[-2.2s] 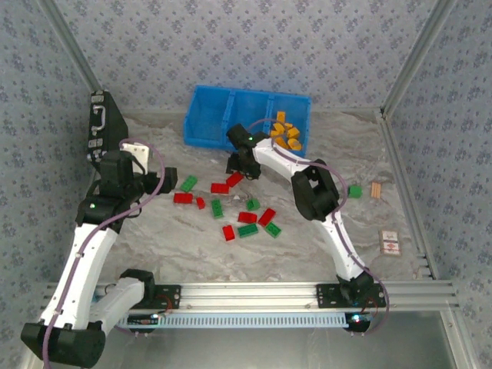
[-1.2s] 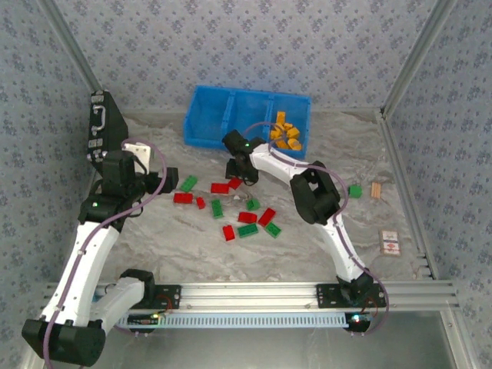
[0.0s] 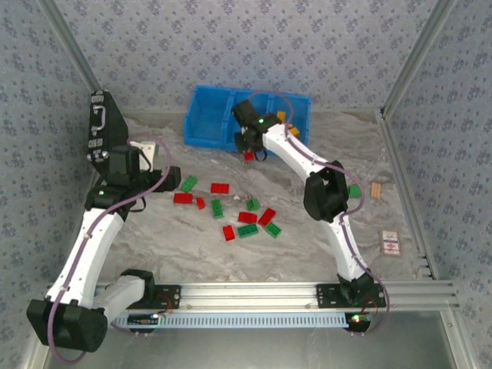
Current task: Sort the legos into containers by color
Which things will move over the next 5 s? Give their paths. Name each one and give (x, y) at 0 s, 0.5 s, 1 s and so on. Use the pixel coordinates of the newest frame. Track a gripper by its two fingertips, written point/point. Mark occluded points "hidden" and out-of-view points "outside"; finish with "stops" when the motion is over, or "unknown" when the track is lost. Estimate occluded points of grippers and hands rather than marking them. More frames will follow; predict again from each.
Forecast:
red lego brick: (248, 153) hidden hidden (248, 120) (248, 120) (248, 120) (248, 120) (248, 120) hidden hidden hidden
red lego brick: (220, 188) (220, 188) (220, 188) (220, 188) (220, 188) (220, 188) (221, 188) (226, 168) hidden (245, 140) (245, 134)
robot's left gripper: (146, 171)/(175, 172) (161, 181)/(186, 176) (193, 181)/(218, 181) (211, 184)/(235, 190) (208, 188)/(232, 193) (213, 190)/(232, 191) (215, 189)/(229, 190) (227, 134)/(243, 136) (239, 125)/(253, 127) stops
robot's right gripper: (244, 147)/(251, 146) (245, 121)/(252, 119) (239, 124)/(253, 119) (239, 107)/(256, 100) (292, 107)/(316, 103) (317, 134)/(344, 132) (350, 172)/(373, 182) (354, 186)/(374, 201) (352, 186)/(371, 201) stops

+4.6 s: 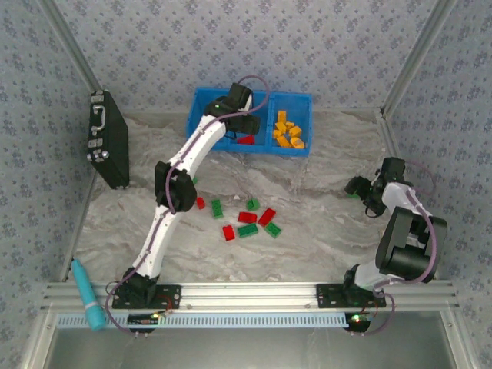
red lego brick: (245, 140) (245, 132) (244, 130) (244, 130) (244, 130) (244, 130) (244, 130) (244, 130) (244, 130) (244, 130) hidden
square green lego brick: (354, 191) (353, 191) (351, 190) (350, 189) (349, 188) (347, 186) (345, 184) (343, 183) hidden hidden hidden
robot's left gripper: (235, 125)/(253, 127) (234, 119)/(253, 123) (213, 115)/(236, 121) (182, 128)/(205, 134) (175, 135)/(199, 140) (169, 135)/(194, 139) (169, 135)/(194, 139) (136, 141)/(163, 141) (126, 159)/(153, 155) (133, 182)/(159, 176) (140, 186)/(164, 178)
robot's right gripper: (350, 190)/(369, 204) (348, 187)/(365, 201) (343, 182)/(360, 193) (338, 184)/(356, 191) (340, 190)/(356, 195) (342, 183)/(356, 187) (343, 187)/(354, 190) (329, 159)/(340, 161) (250, 101)/(261, 98) (216, 106)/(225, 103) (211, 107)/(221, 103)

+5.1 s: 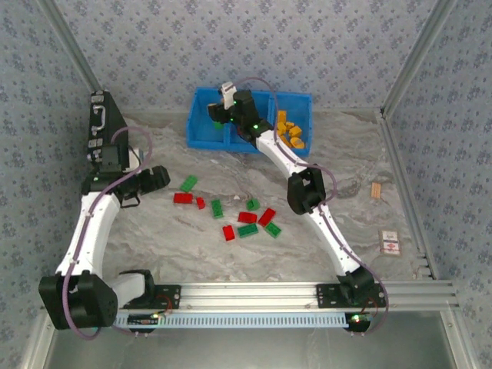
square green lego brick: (218, 123) (202, 118) (202, 118) (202, 118) (202, 118) (202, 118) hidden hidden hidden (202, 118) (202, 118)
green lego brick: (188, 183) (188, 183) (189, 183) (190, 184) (191, 184) (192, 183) hidden hidden hidden (214, 135) (214, 135)
robot's left gripper: (141, 187)/(164, 178) (161, 186)/(184, 182) (175, 176)/(196, 177) (181, 183)/(201, 185) (187, 186)/(200, 187) (191, 185)/(198, 185) (195, 132)/(203, 132) (209, 121)/(216, 121) (205, 122)/(219, 122) (194, 105)/(211, 105) (159, 129)/(179, 127)
robot's right gripper: (210, 106)/(221, 101) (210, 103)/(224, 94) (254, 128)/(270, 120) (268, 156)/(285, 149) (270, 157)/(287, 150) (268, 173)/(284, 168) (260, 212)/(274, 203) (265, 229)/(279, 217) (266, 234)/(280, 224) (269, 232)/(276, 227) (263, 197)/(269, 193)

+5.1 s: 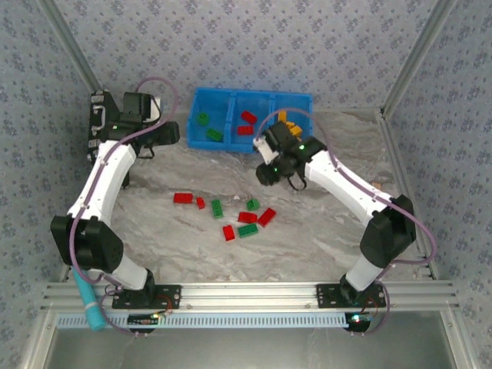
red lego brick: (183, 198) (183, 198) (183, 198) (183, 198) (183, 198) (183, 198) (183, 198) (183, 200) (198, 155) hidden hidden
robot's left gripper: (155, 134)/(174, 133) (161, 160)/(178, 157) (161, 182)/(178, 176) (168, 205)/(182, 193) (173, 211)/(185, 196) (173, 208)/(183, 191) (181, 206)/(188, 193) (183, 205)/(187, 198) (197, 156)/(203, 152) (243, 116)/(250, 114) (240, 130)/(250, 127)
robot's right gripper: (263, 178)/(269, 174) (249, 116)/(255, 112) (222, 97)/(227, 93) (213, 116)/(220, 112) (210, 118)/(222, 110) (223, 119)/(237, 108) (245, 122)/(259, 113) (263, 126)/(278, 117) (276, 158)/(294, 157) (291, 184)/(308, 190) (303, 194)/(323, 202)

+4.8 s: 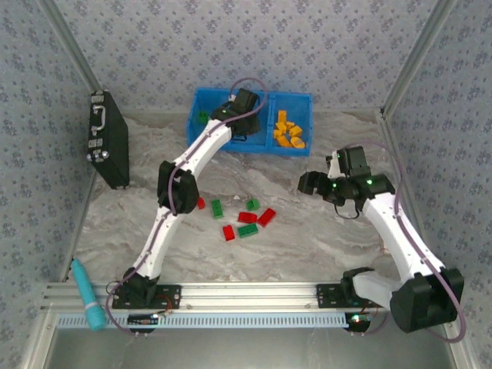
red lego brick: (267, 217) (267, 217) (267, 217) (267, 217) (266, 217) (265, 217) (269, 203) (279, 167) (285, 138) (274, 137) (264, 137)
robot's left gripper: (245, 128)/(253, 126) (240, 128)/(252, 125) (223, 98)/(239, 97) (157, 138)/(179, 139) (141, 159)/(169, 163) (137, 161)/(166, 165) (138, 161)/(167, 165) (143, 162)/(172, 167) (146, 167)/(175, 167) (147, 181)/(173, 175) (165, 209)/(186, 198)
robot's right gripper: (301, 186)/(320, 194) (297, 207)/(318, 216) (277, 219)/(298, 228) (259, 205)/(280, 214) (251, 204)/(272, 212) (258, 210)/(277, 216) (264, 215)/(274, 217) (278, 202)/(285, 204) (277, 123)/(285, 123) (251, 114)/(257, 112) (243, 120)/(253, 116)

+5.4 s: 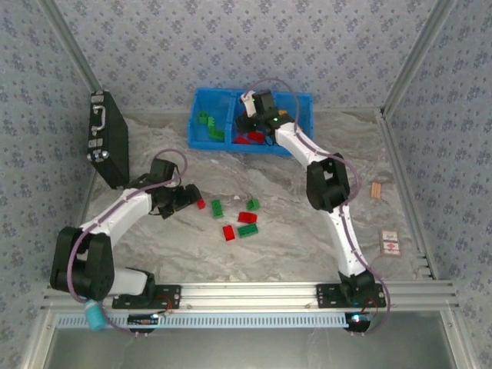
small red lego brick: (201, 202) (201, 203) (201, 203) (202, 196) hidden hidden (258, 140) stops
robot's left gripper: (177, 210)/(197, 199) (187, 207)/(205, 198) (197, 207)/(207, 202) (200, 205)/(205, 202) (215, 151)/(221, 149) (254, 132)/(260, 130) (252, 137)/(262, 134) (243, 119)/(255, 119) (173, 126)/(188, 128) (120, 156)/(140, 153) (117, 163)/(137, 161)
robot's right gripper: (240, 122)/(252, 116) (250, 119)/(264, 111) (265, 122)/(279, 113) (271, 140)/(286, 132) (274, 175)/(289, 169) (288, 196)/(306, 191) (296, 211)/(316, 207) (272, 214)/(290, 209) (249, 204)/(265, 200) stops

